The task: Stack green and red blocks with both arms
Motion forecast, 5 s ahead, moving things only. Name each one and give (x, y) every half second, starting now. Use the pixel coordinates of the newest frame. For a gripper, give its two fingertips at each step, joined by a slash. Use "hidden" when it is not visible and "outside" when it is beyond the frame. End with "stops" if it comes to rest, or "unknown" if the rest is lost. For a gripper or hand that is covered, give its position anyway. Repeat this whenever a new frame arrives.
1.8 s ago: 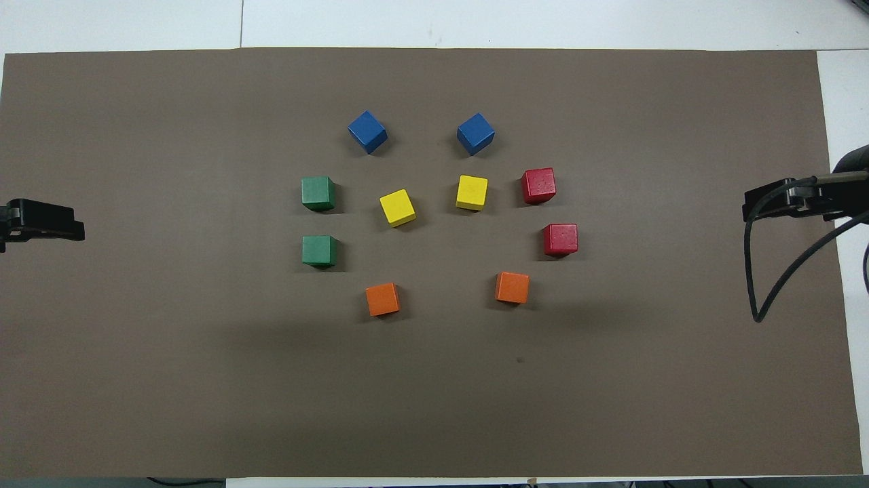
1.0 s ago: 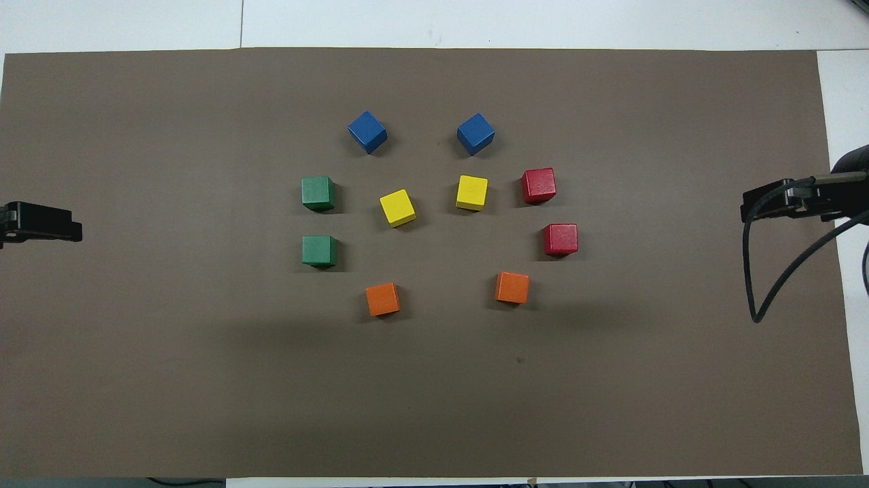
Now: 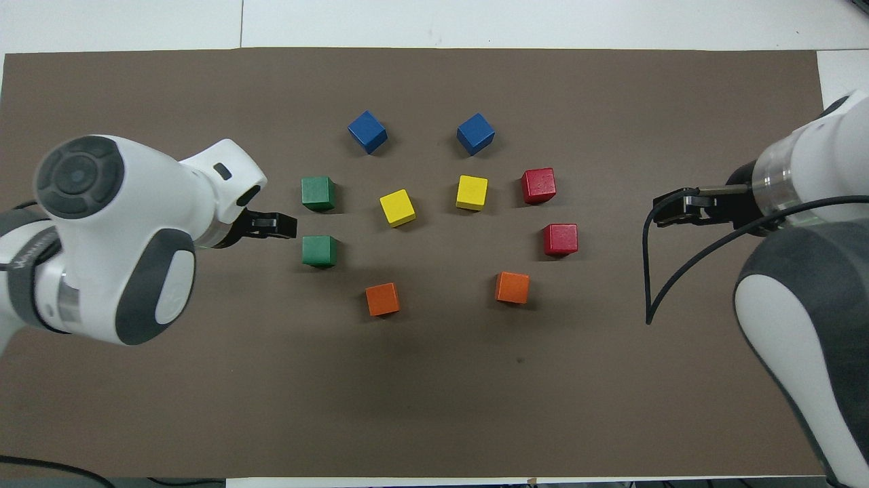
green block: (319, 251) (319, 251) (319, 251) (319, 251) (311, 248) (225, 244) (108, 250) (101, 269) (114, 274) stops
red block: (561, 239) (561, 239) (561, 239) (561, 239) (561, 239) (561, 240) (572, 235) (679, 215) (719, 210) (711, 212) (709, 213)
robot's left gripper: (282, 229)/(226, 227) (321, 243)/(270, 241) (335, 242)/(287, 242) (347, 248)/(300, 247) (335, 248)/(308, 247) (260, 225)/(230, 228) (117, 248)/(87, 250) (123, 269)/(95, 271) (131, 273)/(104, 273) (132, 273)/(104, 272) (129, 266)/(81, 262)
robot's right gripper: (733, 221)/(663, 219) (668, 225)/(607, 224) (625, 213)/(571, 210) (594, 215)/(545, 210) (589, 222)/(541, 218) (584, 232)/(538, 227) (578, 237)/(551, 235) (710, 201)/(682, 203) (732, 203)/(703, 205) (720, 205)/(693, 206) (721, 209)/(694, 211)

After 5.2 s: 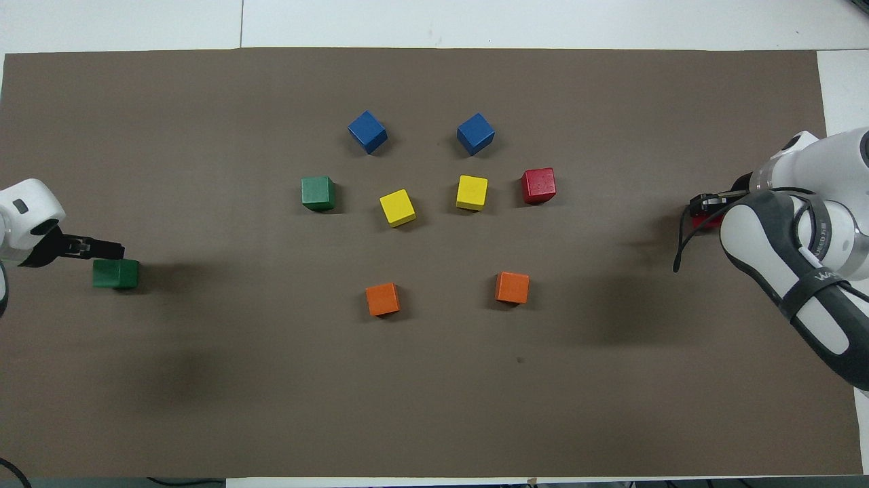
green block: (318, 192) (318, 192) (318, 192) (320, 194) (312, 192) (241, 189) (89, 215) (71, 258) (82, 268) (91, 270) (94, 271)
red block: (539, 186) (539, 186) (539, 186) (539, 186) (539, 186) (539, 186) hidden (539, 186) (539, 186) hidden (733, 174)
robot's left gripper: (117, 252)/(67, 247) (195, 183)/(140, 180) (302, 175)/(252, 172) (335, 184)/(289, 181) (336, 194)/(310, 192) (266, 177)/(236, 178) (114, 213)/(82, 212) (89, 256)/(60, 255) (103, 268)/(74, 267) (110, 269)/(81, 268) (114, 269)/(85, 268)
robot's right gripper: (720, 210)/(693, 211) (719, 210)/(693, 211) (729, 209)/(687, 211) (752, 200)/(702, 203) (703, 163)/(644, 171) (589, 159)/(534, 161) (566, 157)/(516, 154) (559, 174)/(512, 171) (552, 182)/(523, 180) (642, 160)/(611, 161) (747, 166)/(714, 169)

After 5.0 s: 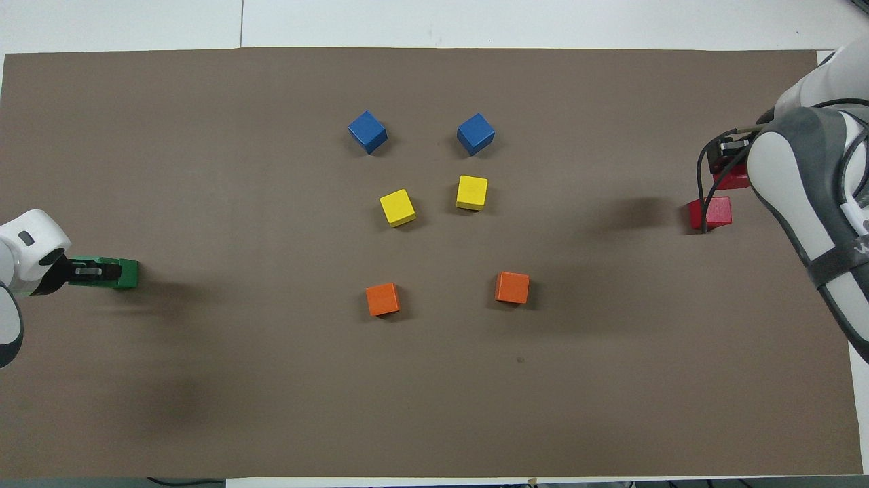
red block: (733, 174) (735, 192) (735, 199) (732, 203) stops
robot's left gripper: (114, 269)/(85, 268) (118, 268)/(76, 267) (91, 250)/(37, 248) (53, 203)/outside (56, 192)/outside (46, 216)/outside (54, 215)/outside (53, 212)/outside (50, 207)/outside (49, 209)/outside (42, 210)/outside
robot's right gripper: (747, 166)/(714, 168) (742, 184)/(712, 186) (744, 192)/(714, 194) (740, 197)/(710, 199) (736, 203)/(707, 205) (735, 202)/(706, 203) (735, 202)/(706, 204) (749, 201)/(698, 204) (756, 198)/(704, 201) (777, 195)/(717, 200) (802, 229)/(731, 239)

